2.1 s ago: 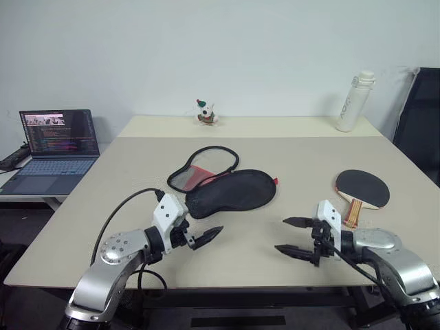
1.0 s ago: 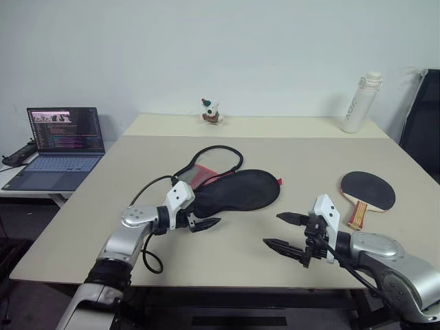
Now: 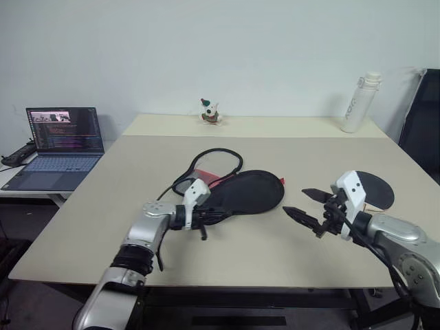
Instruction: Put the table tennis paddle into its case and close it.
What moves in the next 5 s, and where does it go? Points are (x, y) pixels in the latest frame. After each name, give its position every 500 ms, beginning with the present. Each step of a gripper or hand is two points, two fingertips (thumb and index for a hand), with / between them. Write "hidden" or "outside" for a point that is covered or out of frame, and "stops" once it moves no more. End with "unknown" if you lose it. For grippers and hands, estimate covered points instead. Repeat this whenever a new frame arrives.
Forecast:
black and red paddle case: (227, 185) (223, 185) (225, 186) (228, 186) (232, 186) (260, 185) (273, 187) (272, 189) (270, 188) (263, 192) (267, 194)
table tennis paddle: (366, 195) (360, 194) (362, 195) (366, 196) (366, 196) (364, 195) (362, 194) (359, 193) (357, 192) stops
left gripper: (232, 214)/(229, 210) (274, 206)/(270, 202) (224, 231)/(211, 210) (223, 230)/(214, 213) (229, 219)/(227, 215) (274, 209)/(271, 206) (268, 208)/(264, 202) (241, 212)/(237, 203) (226, 216)/(223, 205) stops
right gripper: (283, 207)/(301, 190) (290, 201)/(310, 185) (291, 207)/(311, 191) (290, 211)/(308, 194) (283, 225)/(297, 201) (288, 228)/(300, 202) (292, 213)/(309, 197) (282, 204)/(297, 196) (263, 208)/(270, 200) (257, 215)/(261, 212) (286, 217)/(289, 214)

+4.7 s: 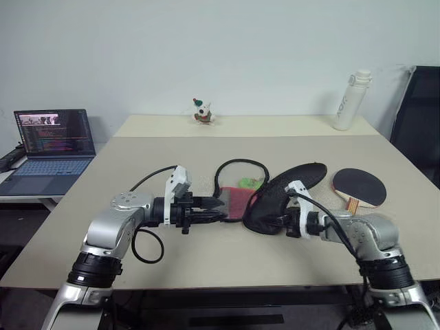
table tennis paddle: (357, 192) (355, 191) (356, 192) (356, 192) (353, 191) (350, 186) (347, 178) (318, 166) (293, 169) (288, 177) (287, 178)
left gripper: (228, 214)/(225, 203) (229, 217)/(225, 204) (229, 218)/(225, 205) (230, 220)/(226, 208) (233, 218)/(230, 205) (235, 216)/(232, 203) (234, 217)/(231, 203) (234, 217)/(231, 204) (235, 217)/(231, 204) (233, 209)/(231, 196) (232, 198)/(229, 186)
right gripper: (263, 221)/(267, 217) (301, 215)/(304, 212) (302, 209)/(305, 205) (318, 198)/(328, 190) (333, 198)/(350, 188) (338, 198)/(353, 191) (343, 191)/(353, 187) (319, 183)/(328, 181) (296, 188)/(305, 185) (291, 193)/(300, 190) (292, 194)/(301, 190)

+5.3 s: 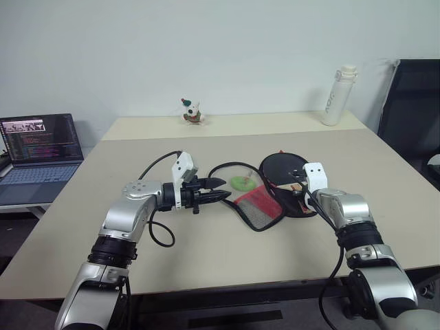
black and red paddle case: (264, 190) (264, 190) (267, 190) (270, 190) (280, 185) (297, 180) (297, 184) (294, 184) (280, 186) (266, 188) (246, 206)
table tennis paddle: (287, 178) (288, 179) (291, 179) (296, 179) (296, 178) (295, 177) (296, 177) (293, 177) (280, 180) (267, 182) (246, 199)
green zipper charm: (243, 184) (243, 184) (246, 184) (249, 183) (249, 183) (248, 182) (248, 182) (247, 182) (238, 183) (229, 184) (206, 192)
left gripper: (232, 193)/(227, 182) (226, 193)/(221, 183) (210, 198)/(207, 195) (228, 194)/(226, 192) (255, 172)/(252, 170) (284, 150)/(280, 147) (251, 167)/(249, 165) (239, 169)/(236, 166) (231, 179)/(229, 177) (224, 190)/(222, 187) (223, 204)/(221, 200)
right gripper: (292, 194)/(301, 190) (287, 192)/(303, 184) (283, 189)/(303, 178) (285, 202)/(303, 187) (301, 201)/(318, 184) (319, 189)/(338, 177) (311, 180)/(332, 174) (304, 189)/(325, 185) (289, 194)/(302, 190) (273, 198)/(278, 196) (254, 217)/(257, 214)

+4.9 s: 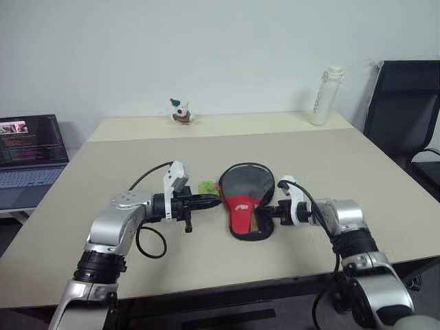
black and red paddle case: (247, 200) (244, 222) (248, 231) (252, 232) stops
table tennis paddle: (247, 194) (244, 213) (248, 221) (252, 222) stops
green zipper charm: (210, 189) (201, 199) (206, 202) (210, 202) (208, 206) (208, 204) (209, 203) (210, 197) (212, 183) hidden hidden
left gripper: (222, 201)/(220, 197) (226, 209)/(223, 206) (229, 214)/(226, 210) (223, 212)/(221, 208) (210, 203)/(206, 199) (211, 205)/(206, 200) (213, 207)/(206, 201) (213, 202)/(207, 197) (214, 188)/(211, 185) (221, 179)/(218, 176) (232, 173)/(228, 170)
right gripper: (255, 210)/(258, 208) (253, 233)/(256, 230) (259, 243)/(262, 240) (271, 245)/(289, 238) (234, 220)/(251, 202) (231, 222)/(247, 203) (227, 225)/(243, 204) (225, 228)/(240, 208) (226, 231)/(240, 212) (231, 243)/(246, 226) (235, 255)/(251, 239)

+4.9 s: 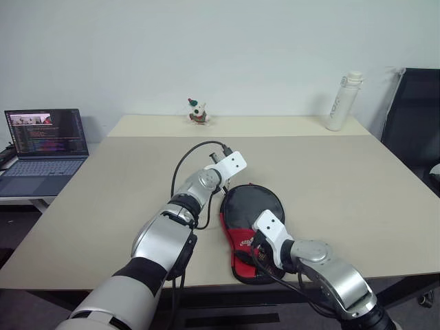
green zipper charm: hidden hidden (253, 170) (256, 180) (256, 183) (257, 182) (255, 182) (255, 181) (254, 181) (254, 181) (253, 176)
left gripper: (230, 173)/(226, 171) (242, 173)/(238, 170) (255, 175)/(251, 172) (258, 181)/(254, 178) (252, 185)/(241, 174) (228, 185)/(218, 173) (243, 206)/(234, 192) (246, 218)/(238, 203) (240, 224)/(231, 208) (236, 227)/(226, 211) (251, 216)/(243, 204)
right gripper: (234, 252)/(250, 237) (236, 262)/(253, 247) (234, 262)/(252, 247) (227, 258)/(244, 244) (228, 244)/(245, 229) (242, 219)/(260, 205) (269, 194)/(288, 183) (263, 175)/(281, 170) (248, 184)/(266, 178) (245, 187)/(261, 181) (248, 182)/(256, 178)
human hand: outside (4, 116)/(11, 116) (12, 131)/(21, 131) outside outside outside outside outside outside outside outside

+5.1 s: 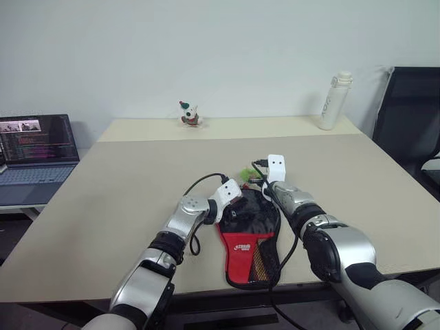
black and red paddle case: (250, 237) (251, 237) (253, 237) (256, 237) stops
table tennis paddle: (250, 228) (251, 228) (253, 228) (256, 228) stops
green zipper charm: (252, 175) (264, 169) (285, 186) (309, 214) (306, 223) (304, 228) (302, 226) (310, 240) (313, 281) (309, 307) (294, 308)
left gripper: (254, 214)/(247, 202) (255, 216)/(247, 203) (257, 217)/(249, 204) (259, 217)/(250, 204) (261, 218)/(252, 204) (263, 220)/(254, 205) (265, 225)/(259, 209) (267, 227)/(262, 210) stops
right gripper: (248, 181)/(254, 177) (261, 176)/(267, 172) (284, 193)/(289, 188) (312, 219)/(316, 214) (310, 227)/(323, 214) (305, 230)/(323, 210) (296, 234)/(311, 218) (305, 244)/(311, 237) (309, 285)/(312, 279) (303, 312)/(307, 305) (290, 293)/(292, 273)

